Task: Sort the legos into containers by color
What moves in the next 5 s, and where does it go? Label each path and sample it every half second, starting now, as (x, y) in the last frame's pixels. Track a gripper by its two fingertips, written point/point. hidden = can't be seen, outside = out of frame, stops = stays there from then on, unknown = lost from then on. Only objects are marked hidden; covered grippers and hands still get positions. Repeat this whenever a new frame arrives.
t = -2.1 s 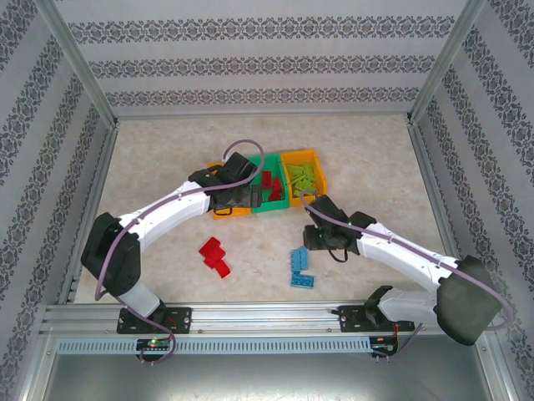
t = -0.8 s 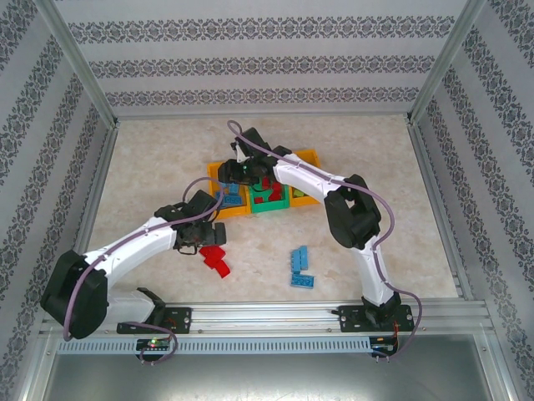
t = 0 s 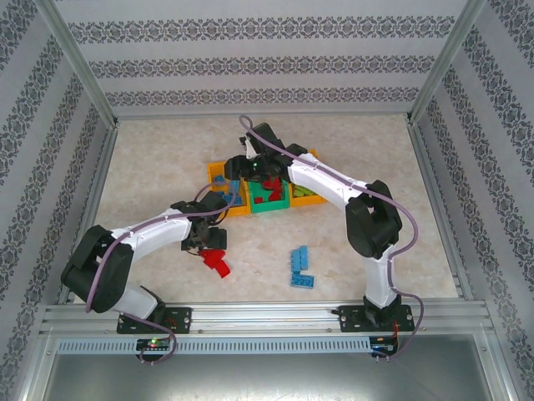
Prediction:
red lego brick: (209, 246) (206, 248) (205, 248) (228, 214) (256, 184) (264, 184) (259, 187) stops
red lego brick: (222, 268) (222, 268) (224, 270) (224, 270) (224, 270) (224, 270) (224, 270) hidden hidden (259, 203) (261, 184)
robot's left gripper: (195, 245)/(219, 245) (197, 244)/(214, 243) (202, 243)/(210, 242) (206, 228)/(215, 227) (259, 172)/(266, 171) (257, 172)/(276, 172) (238, 163)/(268, 162) (219, 172)/(249, 169) (207, 177)/(238, 174) (189, 192)/(221, 188) (187, 222)/(218, 221)
robot's right gripper: (228, 174)/(242, 176) (243, 175)/(258, 176) (259, 179)/(275, 181) (289, 195)/(307, 195) (293, 237)/(312, 232) (262, 268)/(280, 253) (219, 284)/(235, 265) (223, 277)/(233, 266) (237, 268)/(244, 261) (248, 233)/(255, 228) (262, 184)/(270, 183)

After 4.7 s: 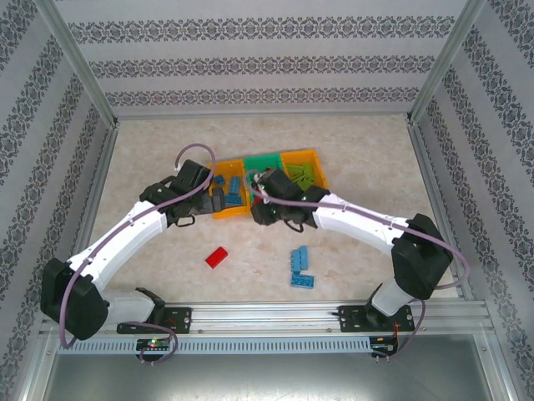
red lego brick: (216, 257) (216, 257) (216, 257) hidden (219, 261) hidden (267, 187) (267, 192) stops
red lego brick: (259, 203) (262, 178) (264, 176) (268, 174) (268, 174) (268, 174) (268, 174) hidden hidden hidden (268, 174)
robot's left gripper: (185, 203)/(216, 200) (195, 233)/(226, 236) (202, 251)/(230, 258) (205, 258)/(226, 264) (217, 260)/(226, 263) (242, 222)/(251, 224) (257, 186)/(265, 187) (256, 186)/(278, 188) (249, 205)/(272, 207) (249, 206)/(271, 208) (235, 208)/(261, 209)
robot's right gripper: (257, 213)/(265, 209) (262, 179)/(270, 179) (259, 176)/(275, 176) (270, 178)/(288, 178) (296, 215)/(315, 216) (309, 231)/(328, 233) (310, 244)/(328, 246) (303, 250)/(321, 251) (304, 255)/(318, 255) (312, 257)/(328, 259) (313, 250)/(321, 250)

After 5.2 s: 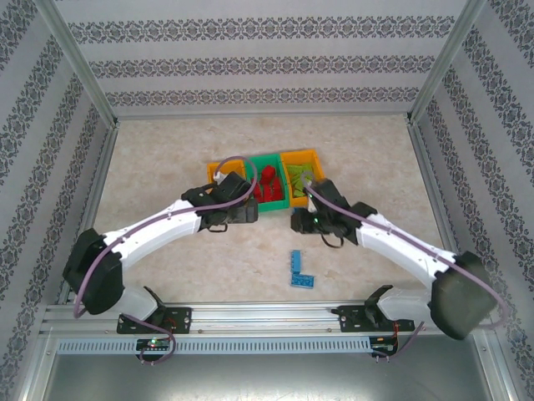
long blue lego brick: (297, 217) (232, 180) (229, 181) (225, 181) stops
long blue lego brick: (295, 261) (295, 261) (295, 261) (295, 261) (295, 261) (291, 256) (271, 230) (250, 204) (234, 183) (236, 188) (238, 190)
robot's left gripper: (220, 210)/(250, 210) (188, 230)/(219, 225) (201, 234)/(231, 231) (274, 236)/(298, 239) (287, 250)/(306, 254) (290, 258)/(300, 260) (289, 252)/(295, 254) (249, 196)/(256, 196) (229, 178)/(235, 178) (224, 180)/(240, 179) (219, 180)/(239, 179)
robot's right gripper: (295, 223)/(302, 223) (232, 187)/(239, 187) (222, 184)/(240, 184) (312, 190)/(335, 195) (343, 216)/(367, 226) (342, 220)/(366, 229) (340, 220)/(362, 229) (313, 235)/(336, 236) (295, 270)/(318, 259) (294, 275)/(322, 266) (290, 276)/(321, 278)

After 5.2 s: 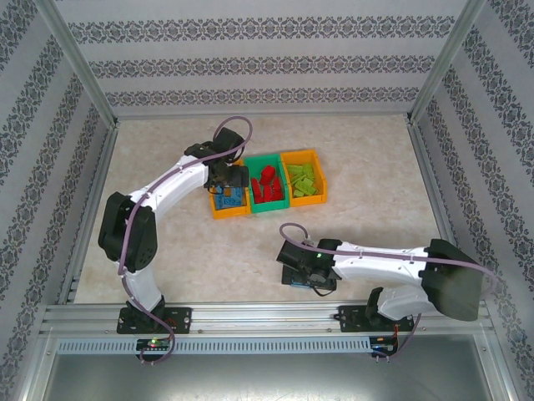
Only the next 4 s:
wide blue lego brick: (302, 281) (302, 281) hidden hidden (224, 188) stops
robot's left gripper: (218, 181)/(241, 181) (216, 181)/(242, 181) (200, 183)/(230, 183) (177, 211)/(208, 207) (170, 220)/(201, 213) (164, 218)/(195, 212) (145, 201)/(176, 198) (140, 201)/(170, 197) (155, 184)/(183, 183)
robot's right gripper: (291, 278)/(322, 282) (295, 279)/(315, 281) (274, 239)/(294, 242) (232, 180)/(250, 180) (216, 175)/(238, 176) (233, 175)/(260, 170) (350, 196)/(379, 198) (348, 185)/(376, 186) (348, 182)/(376, 184)

